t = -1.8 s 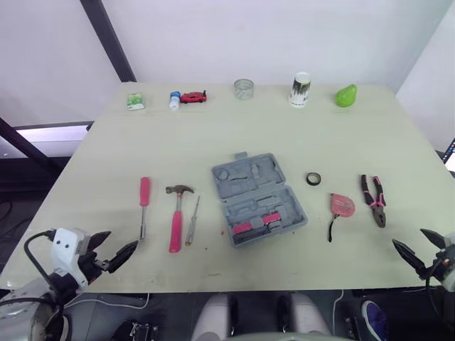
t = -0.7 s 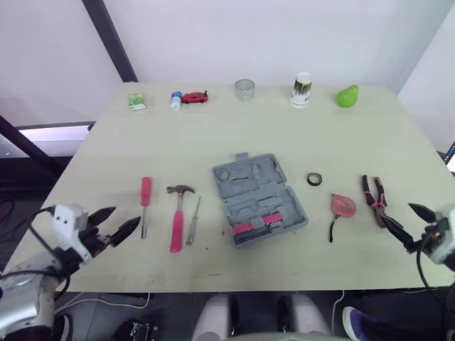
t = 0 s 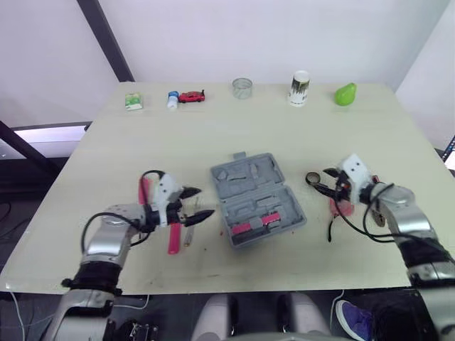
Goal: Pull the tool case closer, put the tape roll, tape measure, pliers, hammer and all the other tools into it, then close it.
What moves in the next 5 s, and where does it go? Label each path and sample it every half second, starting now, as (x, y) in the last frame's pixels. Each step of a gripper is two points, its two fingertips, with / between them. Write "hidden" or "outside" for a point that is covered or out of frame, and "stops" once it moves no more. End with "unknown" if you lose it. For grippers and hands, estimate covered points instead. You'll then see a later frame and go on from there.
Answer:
gray plastic tool case: (258, 200) (255, 200) (255, 199) (254, 199) (255, 200) (257, 204) (259, 216) (257, 232) (260, 237) (261, 238) (263, 240)
left gripper: (202, 190)/(215, 210) (219, 202)/(220, 205) (216, 201)/(216, 203) (216, 201)/(216, 203) (220, 201)/(220, 204) (223, 204)/(222, 206) (225, 212)/(224, 215) (223, 225)/(223, 227) (225, 231)/(224, 232) (226, 232)/(225, 233) (227, 234)/(227, 235)
right gripper: (323, 170)/(310, 183) (295, 176)/(296, 178) (282, 182)/(283, 184) (279, 182)/(280, 184) (280, 183)/(281, 185) (284, 192)/(284, 194) (290, 210)/(291, 212) (291, 227)/(291, 229) (294, 232)/(294, 233) (295, 233)/(296, 234) (296, 234)/(297, 236)

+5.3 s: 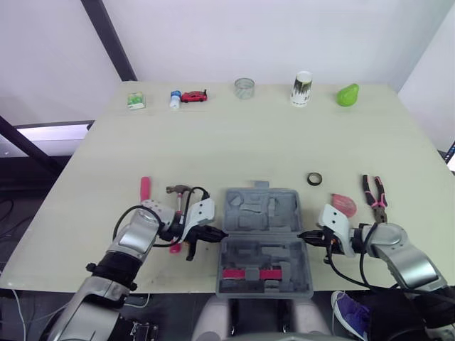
gray plastic tool case: (264, 241) (266, 245) (269, 250) (270, 255) (270, 257) stops
left gripper: (228, 234)/(227, 236) (229, 239)/(228, 240) (231, 244)/(230, 246) (232, 247)/(231, 249) (232, 250)/(232, 251) (232, 251)/(231, 252) (231, 251)/(230, 252) (219, 246)/(218, 248) (179, 224)/(181, 226) (100, 242)/(123, 246) (107, 238)/(129, 253)
right gripper: (297, 235)/(298, 237) (299, 237)/(299, 239) (301, 242)/(302, 244) (304, 247)/(304, 248) (305, 249)/(306, 251) (306, 249)/(306, 251) (309, 249)/(310, 250) (323, 242)/(324, 244) (366, 224)/(364, 227) (431, 244)/(408, 252) (411, 213)/(387, 229)

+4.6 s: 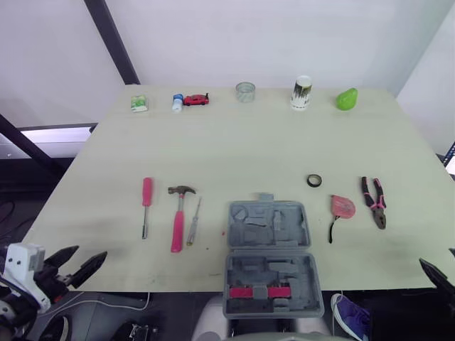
black tape roll: (314, 181) (314, 181) (312, 179) (311, 178) (311, 178) (311, 178) (313, 176) (311, 179) (292, 187) (272, 195) (255, 203)
left gripper: (79, 247)/(107, 251) (117, 234)/(136, 253) (176, 203)/(185, 233) (201, 186)/(208, 219) (202, 184)/(210, 216) (201, 183)/(211, 216) (203, 184)/(212, 217) (202, 184)/(211, 216) (197, 188)/(204, 218) (191, 191)/(196, 220) (184, 195)/(189, 223)
right gripper: (449, 249)/(419, 259) (397, 199)/(375, 219) (341, 167)/(329, 192) (323, 171)/(319, 192) (317, 174)/(316, 190) (314, 175)/(313, 186) (315, 175)/(315, 182) (312, 178)/(313, 183) (293, 186)/(294, 192) (274, 193)/(275, 200) (256, 202)/(257, 208)

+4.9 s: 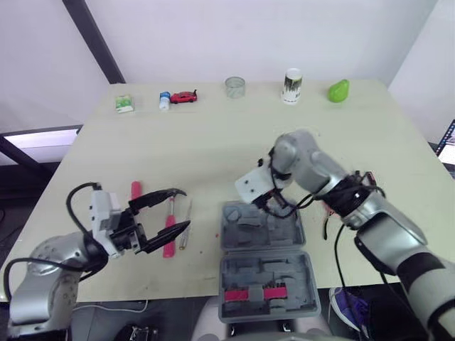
black tape roll: (257, 201) (246, 212) (235, 223) (233, 223) (237, 224) (235, 220) (233, 216) (233, 216) (234, 218) stops
left gripper: (187, 194)/(191, 222) (174, 199)/(185, 226) (161, 203)/(180, 231) (163, 205)/(181, 232) (164, 205)/(181, 232) (165, 205)/(181, 232) (166, 204)/(181, 232) stops
right gripper: (258, 200)/(259, 206) (247, 210)/(248, 217) (236, 221)/(237, 228) (234, 221)/(235, 228) (238, 222)/(239, 229) (235, 218)/(237, 226) (233, 215)/(234, 222) (233, 214)/(235, 221) (235, 216)/(236, 223) stops

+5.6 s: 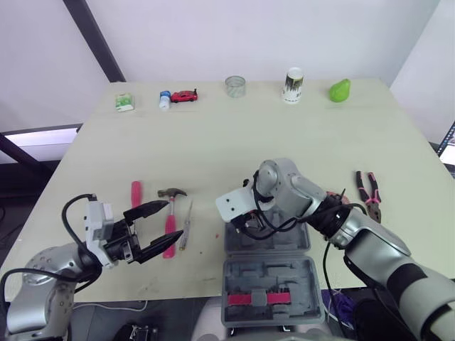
left gripper: (170, 202)/(184, 230) (170, 202)/(185, 229) (171, 201)/(185, 229) (173, 199)/(185, 228) (175, 198)/(185, 228) (159, 195)/(172, 221) (132, 193)/(151, 212) (87, 236)/(111, 248) (103, 227)/(126, 243) (162, 192)/(176, 220) (208, 174)/(213, 214)
right gripper: (237, 218)/(239, 225) (237, 216)/(240, 228) (236, 214)/(239, 228) (235, 213)/(236, 226) (234, 212)/(233, 223) (269, 191)/(265, 200) (329, 157)/(321, 163) (427, 233)/(403, 234) (434, 243)/(404, 249) (392, 221)/(366, 230) (352, 216)/(329, 220)

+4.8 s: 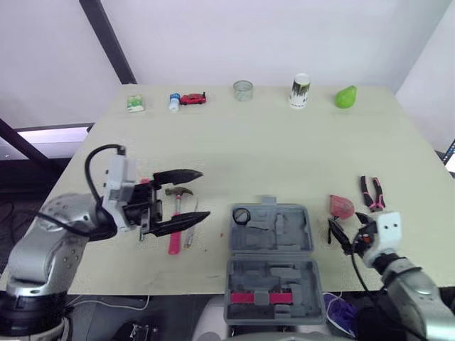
pink tape measure: (341, 207) (339, 206) (339, 206) (340, 207) (342, 212) (343, 226) (344, 232) (344, 240) (343, 247) (343, 253) (344, 253)
left gripper: (203, 174)/(211, 212) (215, 175)/(215, 216) (216, 172)/(216, 214) (215, 176)/(216, 217) (218, 182)/(217, 224) (221, 187)/(218, 230) (221, 187)/(217, 231) (223, 188)/(217, 232) (224, 189)/(217, 234) (225, 191)/(216, 237) (221, 198)/(210, 245)
right gripper: (355, 212)/(328, 220) (347, 222)/(329, 220) (341, 221)/(329, 221) (341, 225)/(339, 225) (344, 235)/(342, 236) (347, 257)/(345, 259) (348, 262)/(345, 266) (357, 259)/(353, 273) (367, 255)/(362, 280) (371, 250)/(366, 284) (351, 239)/(353, 274)

